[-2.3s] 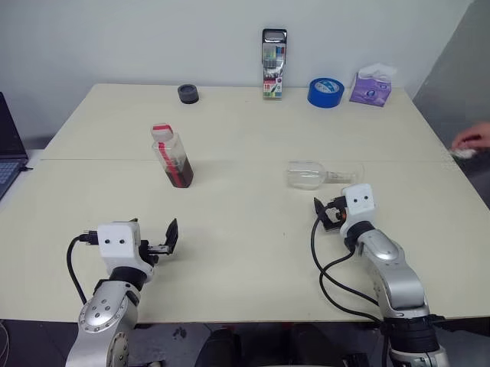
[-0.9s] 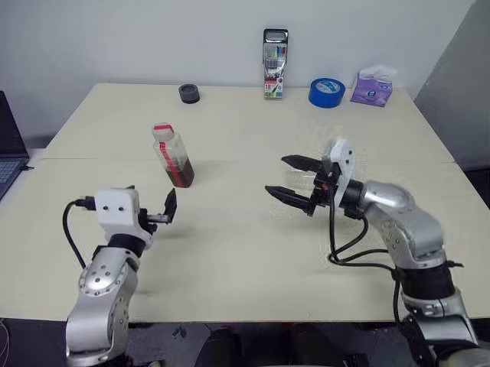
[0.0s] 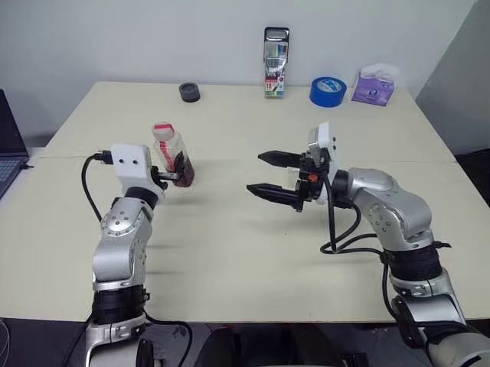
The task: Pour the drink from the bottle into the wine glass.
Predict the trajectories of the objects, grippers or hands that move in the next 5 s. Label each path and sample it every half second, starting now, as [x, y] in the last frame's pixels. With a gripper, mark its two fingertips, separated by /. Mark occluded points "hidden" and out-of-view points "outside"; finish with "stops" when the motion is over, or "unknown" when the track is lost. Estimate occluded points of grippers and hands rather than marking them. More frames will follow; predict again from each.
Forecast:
clear bottle with red stripe: [173, 158] [173, 158] [174, 158] [181, 159] [217, 172] [253, 185] [257, 185] [256, 185] [257, 188] [262, 193] [264, 189]
white bottle cap with red stripe: [162, 131] [162, 131] [164, 131] [173, 131] [213, 141] [253, 151] [257, 151] [256, 151] [258, 154] [263, 160] [265, 157]
left gripper: [142, 150]/[182, 151] [151, 140]/[189, 142] [156, 140]/[190, 140] [167, 141]/[191, 142] [212, 152]/[231, 159] [257, 162]/[271, 177] [261, 163]/[274, 177] [261, 162]/[275, 177] [264, 163]/[278, 179] [270, 168]/[284, 188] [271, 165]/[285, 187]
right gripper: [247, 187]/[257, 156] [246, 186]/[258, 157] [247, 185]/[260, 156] [246, 182]/[261, 155] [240, 170]/[257, 145] [235, 158]/[253, 136] [234, 164]/[253, 140] [238, 159]/[253, 140] [248, 161]/[256, 142] [267, 174]/[265, 145] [256, 174]/[263, 141]

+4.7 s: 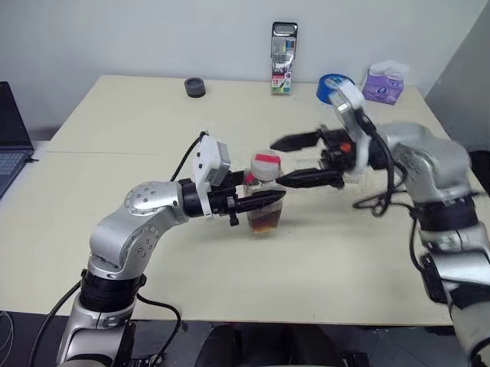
clear bottle with red stripe: [264, 196] [263, 183] [266, 183] [265, 189] [266, 195] [265, 191] [266, 187] stops
white bottle cap with red stripe: [266, 164] [264, 151] [267, 151] [266, 156] [267, 163] [266, 160] [267, 155] [268, 151] [268, 148] [275, 135] [304, 147]
left gripper: [273, 170]/[286, 192] [270, 161]/[284, 183] [272, 159]/[285, 180] [273, 165]/[286, 185] [275, 170]/[287, 192] [274, 168]/[287, 189] [274, 163]/[287, 185] stops
right gripper: [276, 180]/[269, 147] [240, 169]/[258, 136] [248, 157]/[260, 138] [263, 166]/[269, 143] [281, 177]/[280, 148] [273, 178]/[278, 146] [263, 168]/[276, 138] [255, 161]/[273, 133] [245, 157]/[258, 133] [256, 132]/[265, 120] [289, 138]/[299, 133]

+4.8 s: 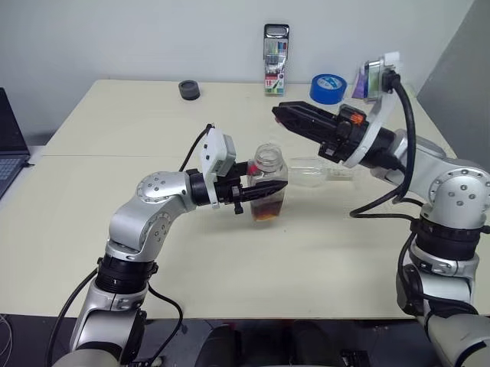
clear bottle with red stripe: [267, 183] [268, 186] [268, 186] [265, 183] [215, 147] [175, 151] [165, 162] [168, 164] stops
white bottle cap with red stripe: [286, 119] [331, 189] [349, 218] stops
left gripper: [274, 161]/[288, 183] [275, 162]/[288, 184] [276, 162]/[289, 185] [271, 160]/[286, 181] [210, 131]/[233, 138] [160, 135]/[186, 136] [147, 145]/[173, 145] [148, 152]/[181, 154] [161, 169]/[197, 173] [189, 182]/[221, 195] [216, 194]/[246, 217]
right gripper: [272, 110]/[279, 104] [315, 181]/[329, 176] [330, 210]/[358, 205] [324, 195]/[348, 176] [292, 178]/[304, 148] [263, 177]/[274, 143] [251, 174]/[262, 141] [248, 171]/[262, 139] [261, 174]/[273, 143] [290, 179]/[298, 149] [320, 184]/[323, 155]

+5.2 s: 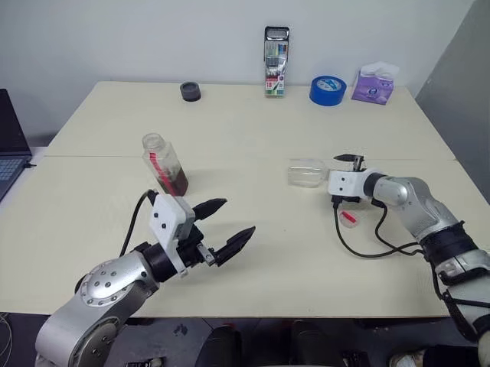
clear wine glass: [324, 174] [299, 156] [267, 135] [251, 135] [246, 150] [254, 161] [259, 165] [252, 161] [252, 160] [254, 159] [256, 159]
left gripper: [227, 200]/[256, 226] [215, 208]/[246, 231] [203, 223]/[235, 241] [179, 241]/[215, 252] [173, 239]/[212, 249] [173, 239]/[213, 250] [172, 238]/[212, 249] [170, 234]/[210, 245] [168, 238]/[207, 249] [159, 235]/[199, 243] [150, 232]/[191, 237]
right gripper: [332, 186]/[333, 158] [303, 169]/[308, 149] [268, 149]/[276, 140] [246, 151]/[255, 148] [242, 164]/[251, 161] [250, 173]/[259, 169] [252, 176]/[262, 173] [245, 172]/[255, 169] [246, 173]/[257, 168] [256, 183]/[271, 173] [266, 192]/[286, 177]

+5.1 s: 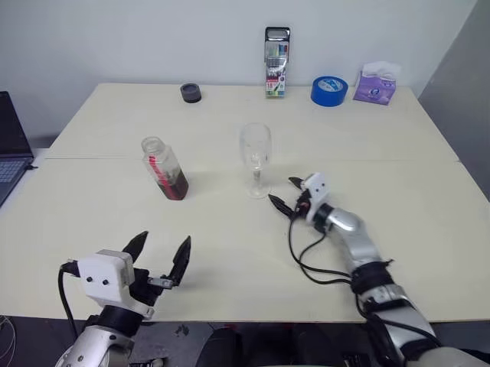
clear bottle with red stripe: [165, 168] [164, 168] [165, 167] [165, 167] [164, 166] [161, 155] [158, 127] [195, 109] [205, 107] [213, 103] [217, 97]
left gripper: [148, 231]/[190, 236] [131, 212]/[172, 212] [131, 190]/[168, 191] [143, 176]/[178, 181] [151, 169]/[185, 174] [154, 155]/[183, 159] [149, 131]/[178, 135] [188, 100]/[210, 120] [197, 94]/[208, 117] [206, 85]/[206, 112] [211, 78]/[205, 105]
right gripper: [268, 194]/[289, 178] [270, 212]/[281, 183] [265, 222]/[270, 184] [262, 217]/[269, 181] [261, 215]/[269, 179] [263, 204]/[274, 168] [269, 180]/[288, 146] [269, 170]/[291, 141] stops

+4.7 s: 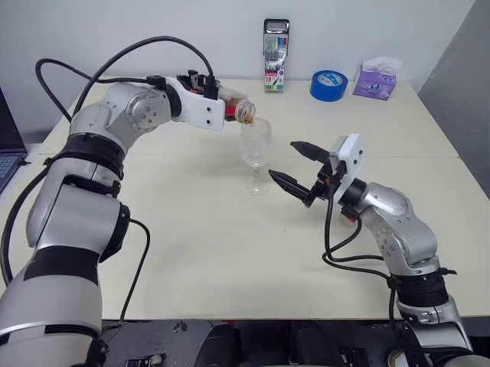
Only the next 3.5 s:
clear bottle with red stripe: [216, 99] [217, 96] [218, 92] [218, 89] [212, 83] [170, 130] [151, 160] [165, 164]
left gripper: [209, 80]/[206, 108] [212, 77]/[204, 103] [211, 75]/[207, 101] [208, 75]/[213, 100] [201, 79]/[225, 92] [161, 129]/[188, 133] [143, 161]/[172, 160] [150, 165]/[190, 168]
right gripper: [268, 170]/[290, 143] [268, 170]/[290, 143] [267, 170]/[288, 143] [265, 170]/[287, 142] [262, 169]/[284, 140] [264, 200]/[280, 166] [266, 218]/[278, 182] [266, 216]/[279, 181]

